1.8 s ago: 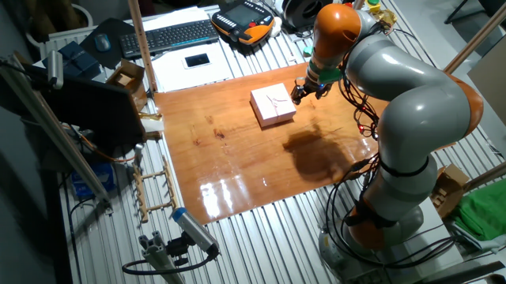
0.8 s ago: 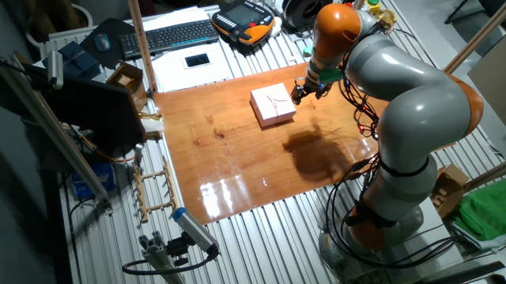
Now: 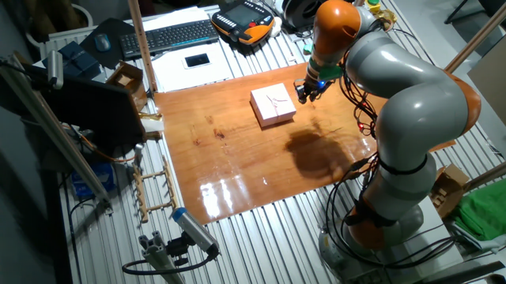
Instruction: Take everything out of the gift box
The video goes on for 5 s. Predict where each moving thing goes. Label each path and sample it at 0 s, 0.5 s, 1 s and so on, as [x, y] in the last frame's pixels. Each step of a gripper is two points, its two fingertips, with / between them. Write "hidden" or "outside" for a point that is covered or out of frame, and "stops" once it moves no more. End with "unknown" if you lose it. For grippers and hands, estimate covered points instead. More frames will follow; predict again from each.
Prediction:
robot gripper: [303, 103]/[311, 100] [301, 100]/[306, 99] [293, 99]/[297, 98] [287, 99]/[290, 98] [283, 100]/[286, 99] [281, 101]/[284, 100] [279, 103]/[282, 102] stops

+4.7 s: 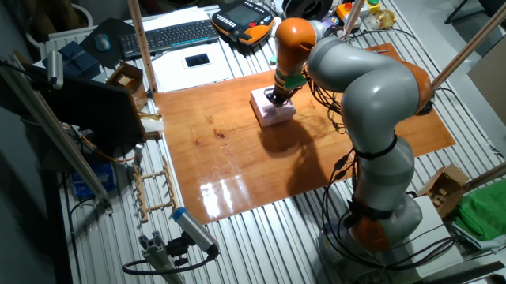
robot gripper: [277, 106]/[280, 106] [277, 105]/[281, 104] [269, 103]/[279, 101] [268, 103]/[278, 101] [267, 103]/[278, 101] [266, 103]/[277, 101] [268, 103]/[276, 102] [270, 103]/[274, 103] [271, 103]/[274, 102] [271, 101]/[274, 100] [272, 99]/[275, 98]

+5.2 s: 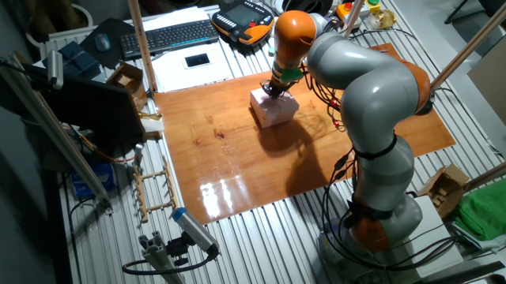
pink gift box lid: [274, 102] [273, 102] [272, 102] [272, 102] [273, 103] [265, 104] [257, 106] [251, 109] [247, 114] [244, 118] [241, 118]
robot gripper: [272, 98]/[275, 97] [270, 98]/[273, 97] [270, 98]/[273, 97] [270, 98]/[273, 97] [270, 99]/[274, 98] [263, 100]/[266, 100] [255, 102]/[258, 101] [249, 106]/[252, 105] [245, 111]/[248, 110] [241, 115]/[244, 114] [238, 115]/[242, 114]

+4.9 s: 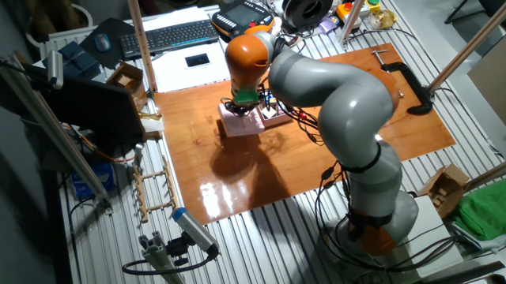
robot gripper: [239, 115]/[242, 114] [237, 115]/[240, 114] [237, 117]/[240, 116] [237, 118]/[241, 118] [235, 119]/[245, 117] [236, 116]/[250, 114] [244, 108]/[261, 104] [253, 102]/[271, 99] [256, 100]/[274, 97] [258, 99]/[276, 95] [260, 97]/[278, 94]

